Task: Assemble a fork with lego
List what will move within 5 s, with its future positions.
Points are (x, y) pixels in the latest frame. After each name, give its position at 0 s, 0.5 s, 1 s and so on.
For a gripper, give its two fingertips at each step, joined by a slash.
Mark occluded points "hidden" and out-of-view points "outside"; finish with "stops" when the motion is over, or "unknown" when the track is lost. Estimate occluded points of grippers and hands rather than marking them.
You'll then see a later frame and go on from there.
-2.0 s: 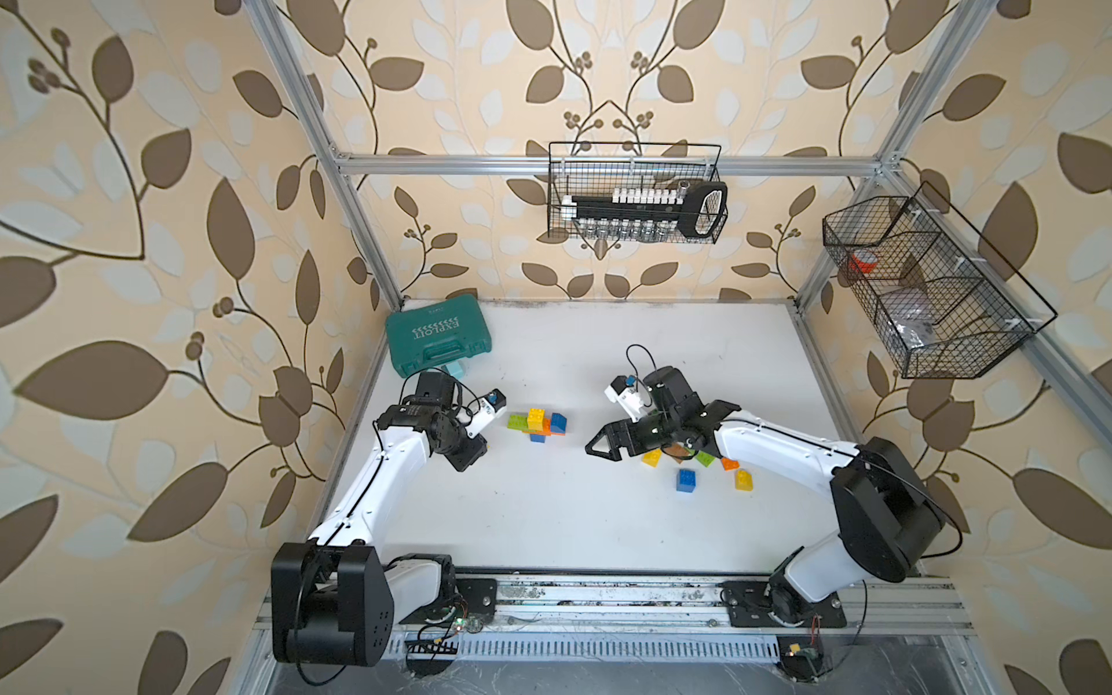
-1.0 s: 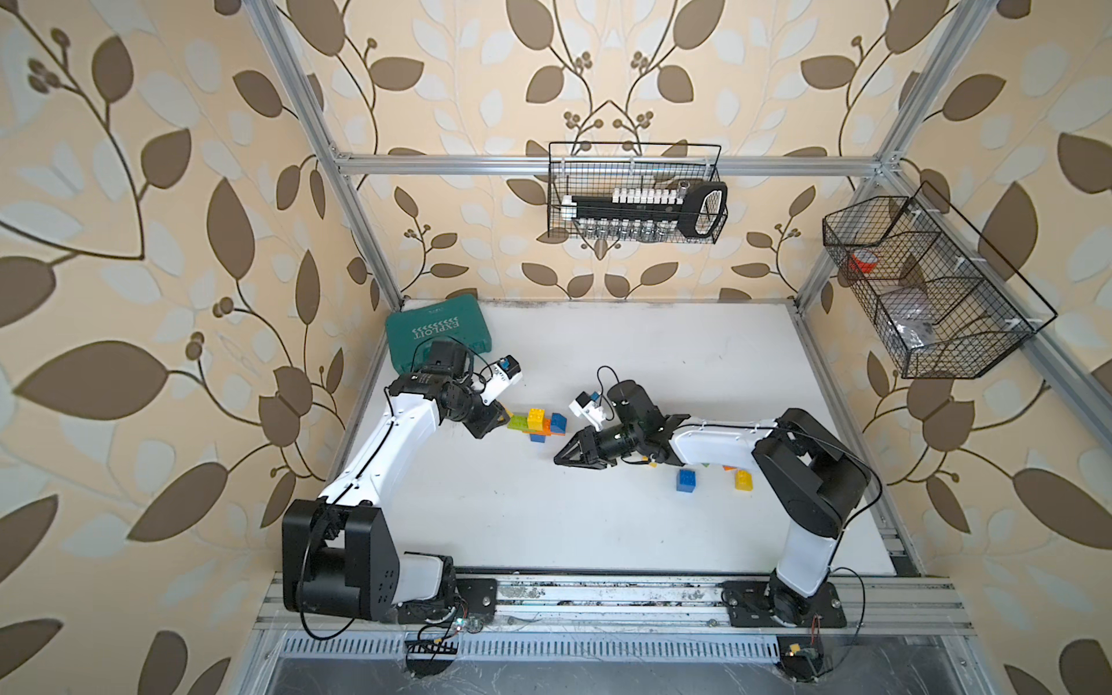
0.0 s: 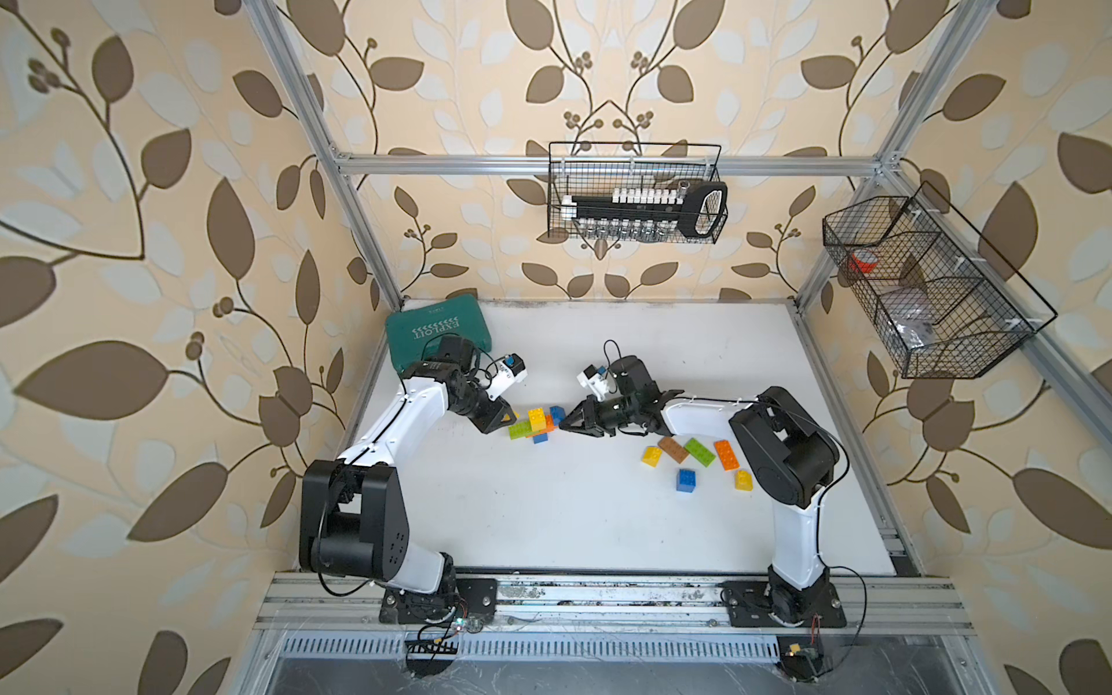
robot's right gripper: (561, 425)/(565, 427) (564, 423)/(577, 428) (562, 421)/(576, 429) (560, 413)/(572, 422) (558, 411)/(569, 422) (552, 402)/(564, 412) (548, 402)/(559, 412) (545, 405)/(553, 414) (545, 408)/(552, 416) (548, 411)/(554, 419) (562, 407)/(568, 416)

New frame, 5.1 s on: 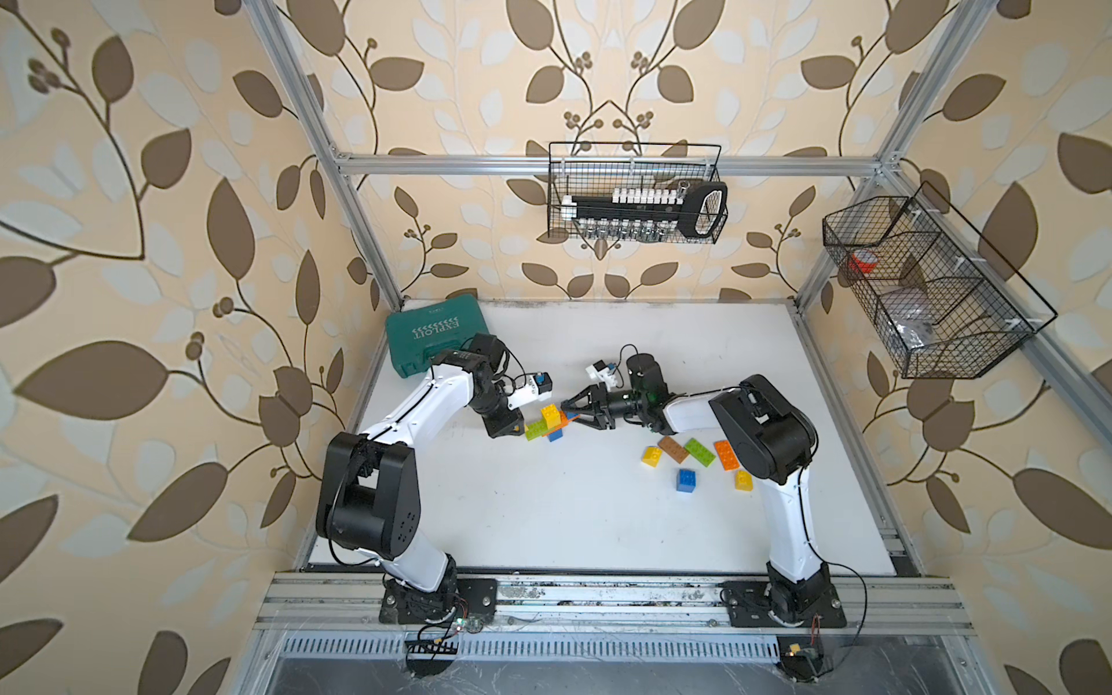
robot's left gripper: (517, 422)/(522, 433) (526, 426)/(530, 436) (528, 424)/(532, 434) (531, 422)/(536, 431) (532, 422)/(537, 431) (534, 421)/(538, 432) (533, 421)/(538, 431) (535, 420)/(539, 430) (530, 417)/(543, 440) (516, 401)/(537, 421) (501, 390)/(525, 406)
robot's right gripper: (564, 407)/(569, 416) (564, 406)/(569, 415) (565, 405)/(570, 414) (566, 404)/(571, 413) (568, 405)/(573, 414) (570, 405)/(574, 414) (570, 405)/(574, 414) (572, 404)/(575, 413) (575, 404)/(579, 414) (579, 409)/(590, 425) (586, 417)/(602, 416)

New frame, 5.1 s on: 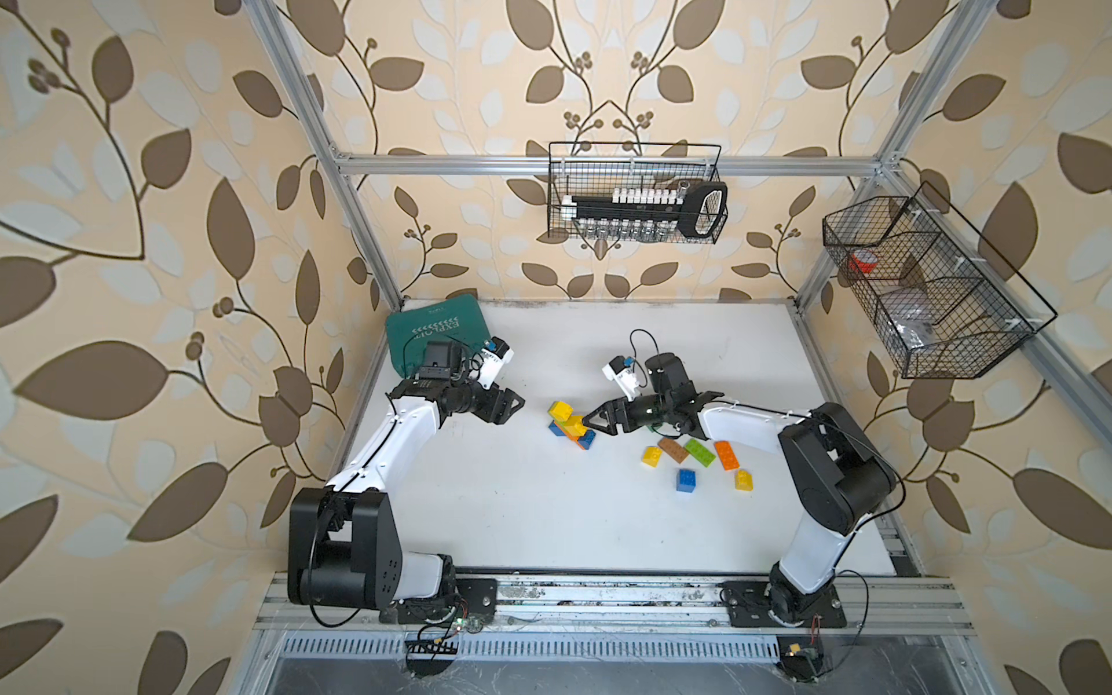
multicoloured lego assembly: (572, 424) (571, 424) (570, 424) (551, 440) (528, 466) stops
robot's left gripper: (498, 390)/(523, 403) (488, 385)/(512, 388) (485, 386)/(508, 386) (485, 387)/(505, 384) (484, 388)/(508, 383) (495, 384)/(518, 375) (519, 389)/(545, 382) (552, 396)/(582, 396) (558, 397)/(585, 397) (560, 394)/(585, 393) (549, 390)/(573, 387)
robot's right gripper: (584, 422)/(601, 415) (573, 436)/(588, 419) (570, 430)/(579, 420) (556, 437)/(561, 430) (540, 457)/(546, 453) (549, 455)/(565, 444) (597, 422)/(631, 408) (658, 421)/(694, 422) (663, 438)/(689, 437) (657, 434)/(683, 430) (642, 418)/(660, 413)

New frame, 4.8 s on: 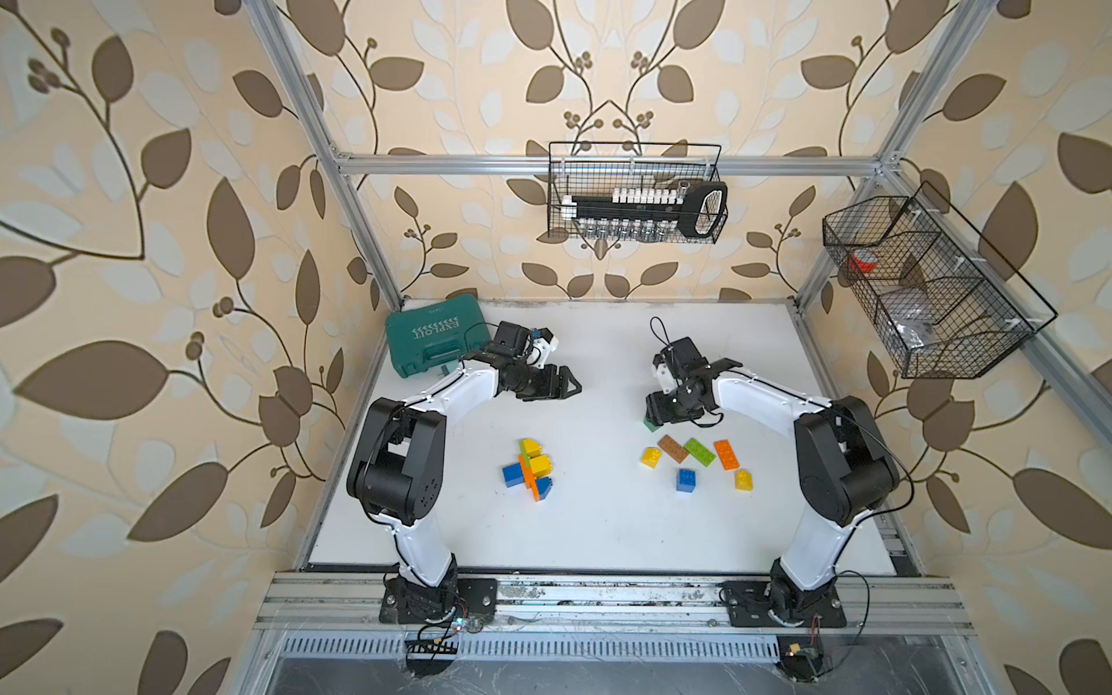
brown rectangular brick: (672, 448) (672, 448) (672, 448) (672, 448) (672, 450) (673, 452) (670, 443) (654, 416) (651, 416) stops
robot's right gripper: (648, 418)/(672, 414) (641, 424)/(653, 421) (635, 425)/(659, 424) (663, 430)/(688, 427) (666, 449)/(685, 442) (666, 455)/(679, 449) (673, 449)/(684, 445) (652, 421)/(658, 412) (652, 424)/(655, 414) (652, 430)/(653, 419) (647, 432)/(648, 421)

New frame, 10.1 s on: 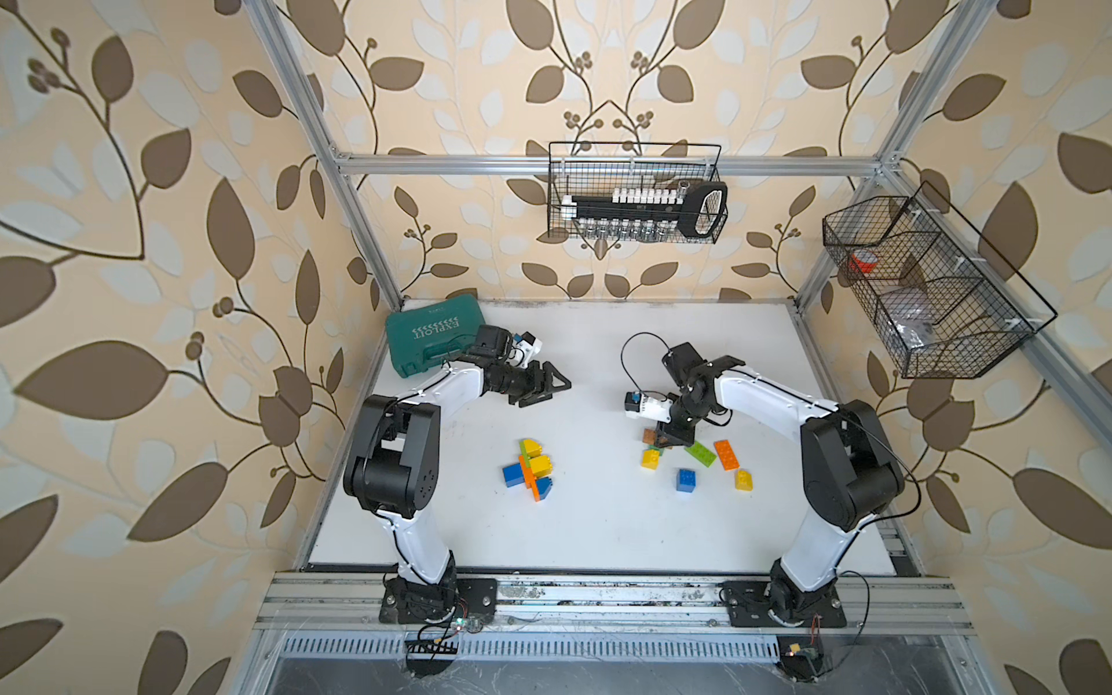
yellow square brick: (650, 459) (650, 460) (650, 460) (650, 460) (650, 460) (650, 460) (650, 460) (650, 460) (654, 463) (671, 473) (671, 473)
robot's left gripper: (552, 395)/(570, 385) (553, 395)/(570, 385) (553, 395)/(570, 385) (553, 395)/(570, 385) (554, 395)/(571, 385) (554, 395)/(571, 385) (554, 395)/(571, 385) (554, 395)/(571, 385) (554, 395)/(571, 385) (549, 388)/(574, 376) (551, 376)/(570, 359)
robot's right gripper: (658, 446)/(660, 436) (657, 447)/(658, 436) (654, 447)/(655, 435) (662, 451)/(664, 439) (658, 448)/(660, 436) (656, 448)/(657, 437) (652, 447)/(653, 434) (646, 443)/(648, 431) (645, 444)/(648, 431) (641, 461)/(650, 423) (640, 424)/(662, 394)

